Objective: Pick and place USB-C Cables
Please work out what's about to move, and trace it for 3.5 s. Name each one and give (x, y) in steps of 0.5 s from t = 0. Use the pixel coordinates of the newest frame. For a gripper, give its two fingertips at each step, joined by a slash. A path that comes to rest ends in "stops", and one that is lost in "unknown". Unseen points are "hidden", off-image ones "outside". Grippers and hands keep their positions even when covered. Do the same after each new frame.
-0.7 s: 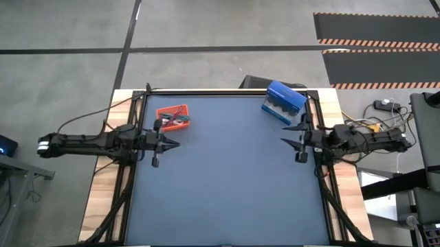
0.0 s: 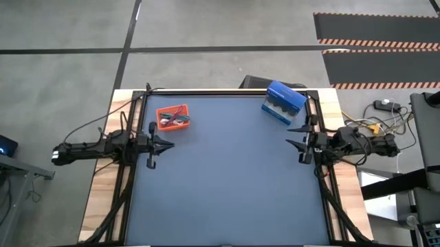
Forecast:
robot's right gripper: (289, 139)/(290, 131) (282, 142)/(282, 139) stops

